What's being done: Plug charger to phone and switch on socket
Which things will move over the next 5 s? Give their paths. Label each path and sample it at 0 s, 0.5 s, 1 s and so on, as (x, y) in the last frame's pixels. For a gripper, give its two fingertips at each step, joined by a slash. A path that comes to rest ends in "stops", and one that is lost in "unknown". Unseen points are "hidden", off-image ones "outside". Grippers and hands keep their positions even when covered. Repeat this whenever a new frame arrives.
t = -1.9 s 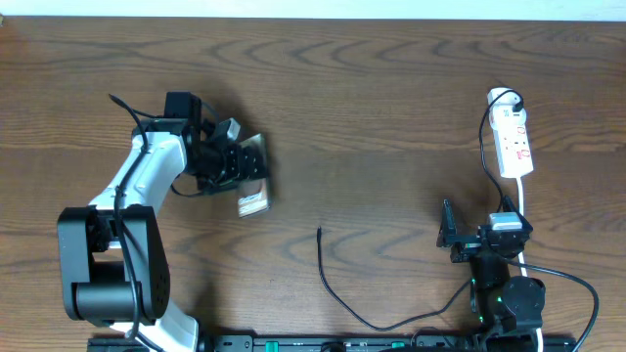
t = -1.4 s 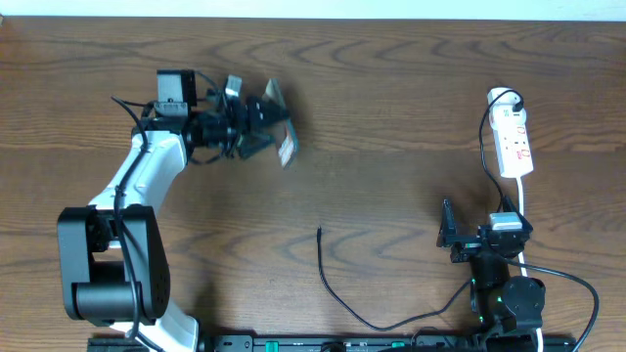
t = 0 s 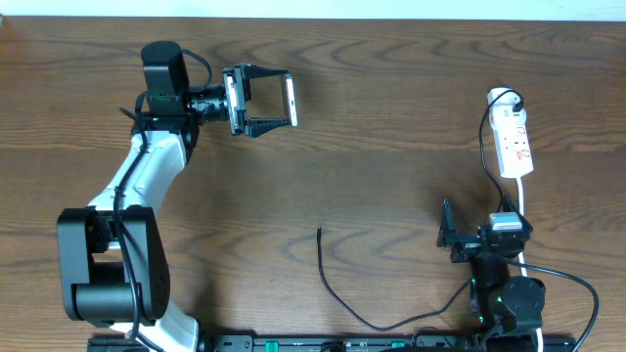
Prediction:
Galaxy smartphone: (290, 100) (290, 100) (290, 101) (290, 101) (290, 101) (290, 100) (290, 99) (288, 91) (289, 81) (314, 88) (330, 90)
robot's left gripper: (290, 114)/(286, 75) (290, 114)/(286, 75) (290, 116)/(287, 76) (290, 116)/(287, 77) (290, 116)/(287, 77) (290, 116)/(287, 77) (290, 115)/(287, 76) (289, 105)/(285, 69) (289, 93)/(288, 61) (316, 103)/(319, 72) (335, 112)/(341, 81)
robot's right gripper: (446, 202)/(501, 198) (446, 202)/(501, 198) (446, 202)/(501, 198) (446, 202)/(501, 198) (446, 202)/(501, 198) (446, 202)/(501, 198) (445, 198)/(501, 192) (415, 209)/(462, 190) (379, 161)/(408, 131) (349, 139)/(373, 105) (348, 140)/(371, 106)

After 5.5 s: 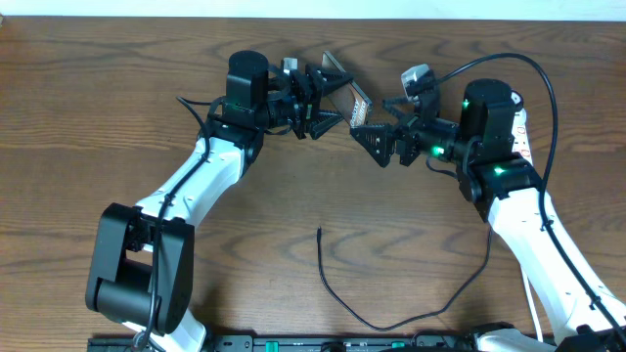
Galaxy smartphone: (346, 91) (346, 91) (348, 90) (348, 90) (347, 90) (346, 91) (345, 93) (370, 73) (348, 71) (308, 82) (305, 85)
robot's left gripper: (344, 109)/(351, 79) (345, 109)/(352, 80) (348, 111)/(355, 81) (347, 110)/(353, 80) (347, 110)/(353, 80) (346, 110)/(352, 80) (344, 117)/(354, 79) (313, 95)/(318, 59) (289, 81)/(291, 46) (285, 73)/(284, 35) (289, 66)/(289, 42)
robot's right gripper: (352, 130)/(381, 107) (341, 130)/(375, 109) (329, 120)/(365, 104) (323, 120)/(357, 103) (332, 115)/(348, 107) (346, 108)/(346, 108) (346, 109)/(346, 109) (393, 79)/(393, 80) (337, 78)/(337, 78) (311, 88)/(311, 88) (299, 93)/(299, 93)

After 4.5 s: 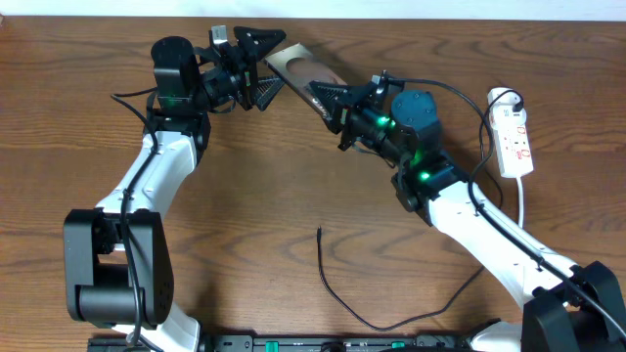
Galaxy smartphone: (307, 82) (305, 85) (301, 87) (299, 88) (299, 90) (298, 90) (273, 85) (225, 91) (201, 110) stops
robot's left gripper: (284, 72)/(283, 34) (289, 66)/(289, 43) (289, 62)/(289, 46) (289, 58)/(289, 49) (289, 54)/(289, 52) (289, 54)/(289, 52) (279, 51)/(279, 50) (186, 50)/(186, 49) (195, 66)/(195, 65) (195, 67)/(195, 66) (188, 66)/(187, 65)
robot's right gripper: (310, 88)/(310, 88) (300, 92)/(300, 93) (295, 94)/(295, 95) (295, 95)/(295, 96) (295, 97)/(295, 97) (295, 91)/(295, 100) (293, 77)/(296, 116) (297, 92)/(312, 120) (320, 171)/(362, 185) (307, 209)/(353, 215) (306, 235)/(346, 243)

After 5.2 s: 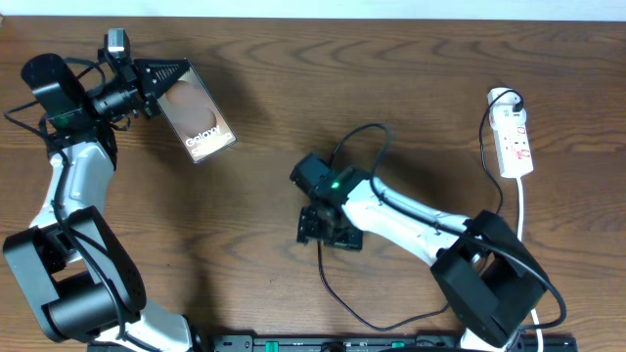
Galaxy smartphone: (196, 110) (196, 110) (196, 110) (196, 110) (196, 110) (192, 107) (185, 98) stops
black charger cable: (460, 290) (460, 290) (460, 290) (460, 290) (450, 283) (435, 266) (420, 246) (417, 242) (423, 250) (418, 243) (414, 240)
robot's left gripper: (188, 66)/(187, 65) (187, 65)/(187, 64) (187, 65)/(187, 64) (187, 65)/(187, 64) (187, 65)/(187, 64) (184, 63)/(183, 62) (171, 47)/(171, 47) stops
robot's right gripper: (305, 240)/(340, 246) (317, 242)/(331, 243) (324, 243)/(324, 243) (314, 238)/(331, 240) (323, 236)/(323, 236) (275, 193)/(275, 193) (264, 158)/(264, 157) (261, 165)/(261, 165) (278, 166)/(278, 166) (274, 145)/(274, 145) (264, 158)/(264, 158)

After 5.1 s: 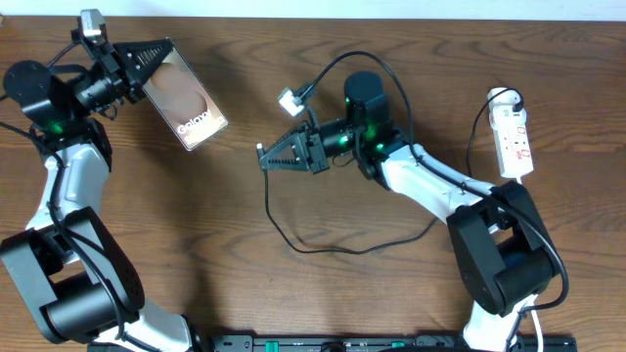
Galaxy smartphone: (184, 96) (184, 97) (183, 105) (183, 106) (183, 106) (186, 108) (190, 110) (184, 109) (171, 106) (158, 104) (158, 104)
black charger cable: (414, 240) (403, 241) (400, 240) (397, 240) (387, 236) (381, 233) (379, 232) (392, 240) (422, 259) (452, 279) (463, 288)
robot's left gripper: (170, 46)/(170, 45) (171, 46)/(171, 46) (176, 55)/(176, 54) (177, 56)/(176, 55) (177, 56)/(176, 55) (179, 59)/(179, 59) (186, 60)/(186, 60) (189, 61)/(188, 61) (147, 55)/(146, 54) stops
robot's right gripper: (261, 164)/(261, 164) (245, 186)/(245, 186) (241, 174)/(241, 174) (240, 163)/(240, 163) (229, 177)/(229, 177) (222, 181)/(222, 181) (223, 183)/(223, 183) (223, 181)/(223, 181) (246, 177)/(246, 177) (330, 182)/(330, 182) (367, 181)/(367, 181)

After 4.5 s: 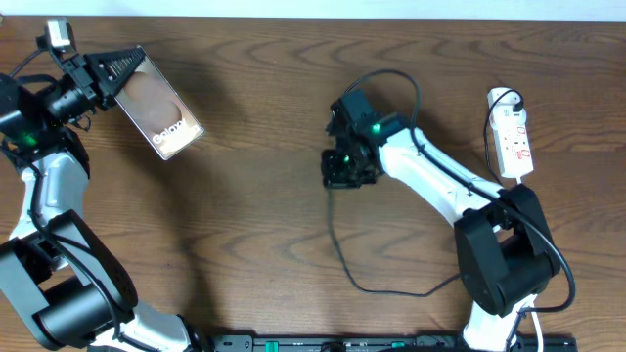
Galaxy smartphone: (158, 104) (158, 104) (158, 104) (158, 104) (158, 104) (158, 104) (158, 104) (178, 100) (199, 96) (207, 97) (209, 99)
black charger cable: (452, 279) (463, 288) (465, 289) (465, 289) (456, 282) (447, 274) (438, 266) (426, 257) (413, 247) stops
robot's left gripper: (142, 54)/(142, 53) (142, 54)/(142, 53) (142, 54)/(142, 53) (142, 54)/(142, 53) (142, 54)/(142, 54) (142, 54)/(142, 54) (143, 54)/(142, 54) (166, 48)/(165, 47) (193, 42)/(193, 41) (199, 48)/(199, 48) (203, 49)/(203, 48)
robot's right gripper: (330, 182)/(330, 182) (367, 181)/(367, 181) (344, 180)/(388, 185) (341, 186)/(381, 195) (351, 190)/(370, 195) (346, 188)/(346, 188) (272, 188)/(272, 188) (251, 173)/(251, 173) (248, 167)/(248, 167) stops

